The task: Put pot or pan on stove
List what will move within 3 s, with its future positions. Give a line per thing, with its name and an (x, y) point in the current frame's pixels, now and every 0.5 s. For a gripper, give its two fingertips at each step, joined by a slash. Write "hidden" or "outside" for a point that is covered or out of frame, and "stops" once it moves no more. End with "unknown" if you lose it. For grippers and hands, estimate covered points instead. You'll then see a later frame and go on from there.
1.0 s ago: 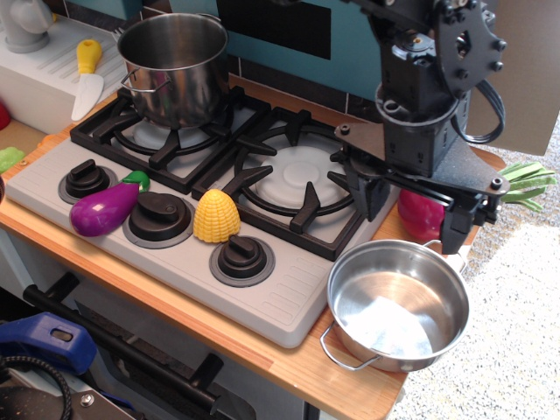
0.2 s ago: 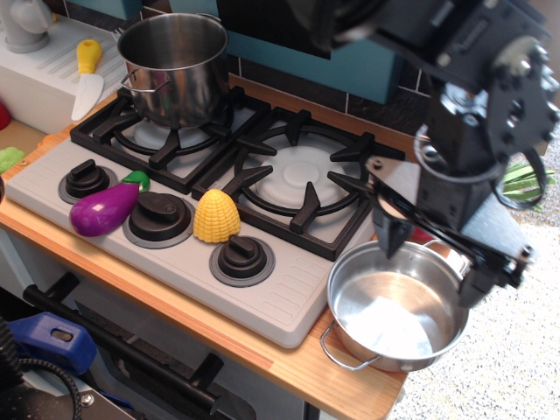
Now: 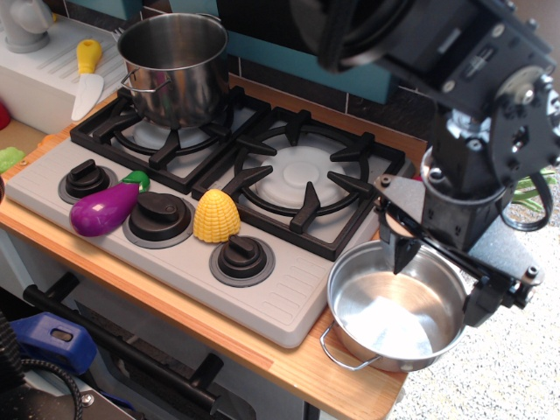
shallow steel pan: (398, 306) (398, 306) (398, 306) (397, 308) (385, 315) (374, 236) (337, 169)
black robot gripper: (396, 274)/(468, 325) (391, 314)/(457, 368) (386, 331)/(448, 385) (404, 349)/(444, 383) (422, 360)/(442, 375) (410, 282)/(421, 293) (364, 216)/(374, 227)

